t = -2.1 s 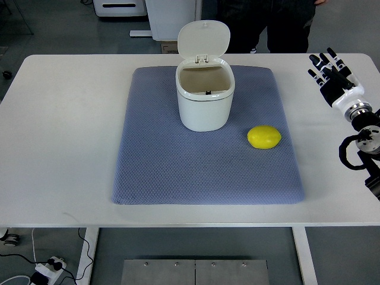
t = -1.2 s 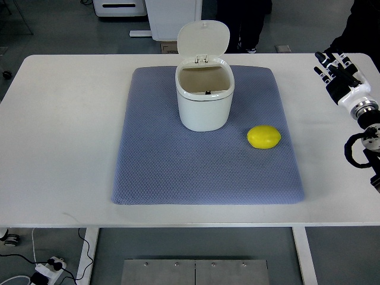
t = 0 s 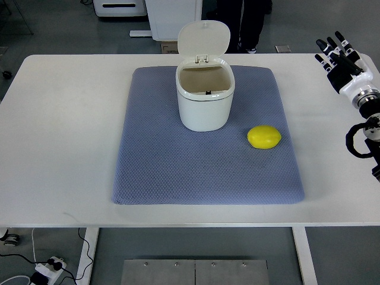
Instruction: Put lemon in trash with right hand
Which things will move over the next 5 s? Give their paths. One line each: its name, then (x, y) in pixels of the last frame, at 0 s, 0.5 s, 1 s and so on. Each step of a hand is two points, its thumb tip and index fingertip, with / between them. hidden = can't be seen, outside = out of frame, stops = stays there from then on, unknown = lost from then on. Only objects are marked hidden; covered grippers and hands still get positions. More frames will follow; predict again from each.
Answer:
black and white robot hand: (318, 41)/(337, 33) (304, 53)/(324, 32) (316, 53)/(329, 20) (328, 53)/(333, 9) (325, 72)/(320, 25) (314, 99)/(294, 54) (303, 108)/(273, 66) (286, 126)/(254, 88) (284, 144)/(253, 107) (278, 151)/(248, 113) (272, 150)/(244, 111)

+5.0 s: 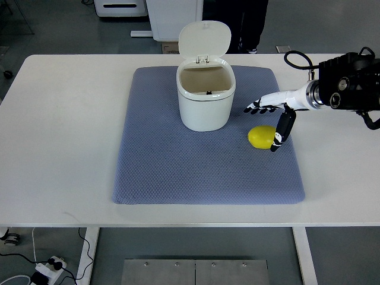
yellow lemon: (264, 137) (264, 137) (264, 137) (264, 136) (265, 137) (266, 137) (270, 128) (278, 96) (269, 66) (247, 55) (212, 59)
black and white robot hand: (273, 150)/(245, 111) (265, 155)/(241, 116) (263, 152)/(242, 125) (261, 148)/(245, 130) (263, 149)/(248, 133) (265, 151)/(251, 136) (269, 142)/(256, 127) (276, 111)/(263, 95) (267, 83)/(252, 66) (244, 72)/(229, 54) (210, 75)/(194, 58)

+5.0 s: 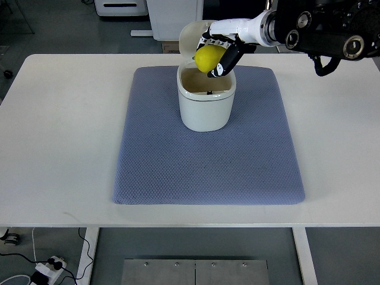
yellow lemon: (211, 59) (206, 67) (203, 67) (202, 69) (204, 82) (201, 99) stops
black and white robot hand: (209, 75)/(194, 58) (203, 83)/(189, 66) (200, 83)/(186, 66) (200, 82)/(185, 65) (203, 81)/(189, 65) (212, 74)/(202, 68) (239, 65)/(227, 60) (259, 59)/(247, 53) (261, 64)/(258, 42) (269, 63)/(280, 22) (278, 50)/(295, 19)

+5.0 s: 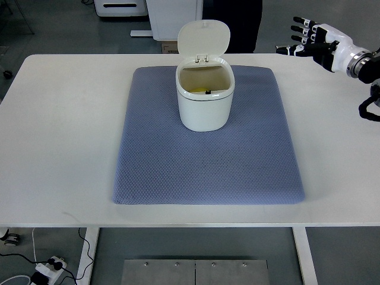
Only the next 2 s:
black and white robot hand: (277, 50)/(294, 18) (284, 49)/(300, 29) (293, 44)/(308, 36) (301, 37)/(314, 34) (294, 48)/(305, 46)

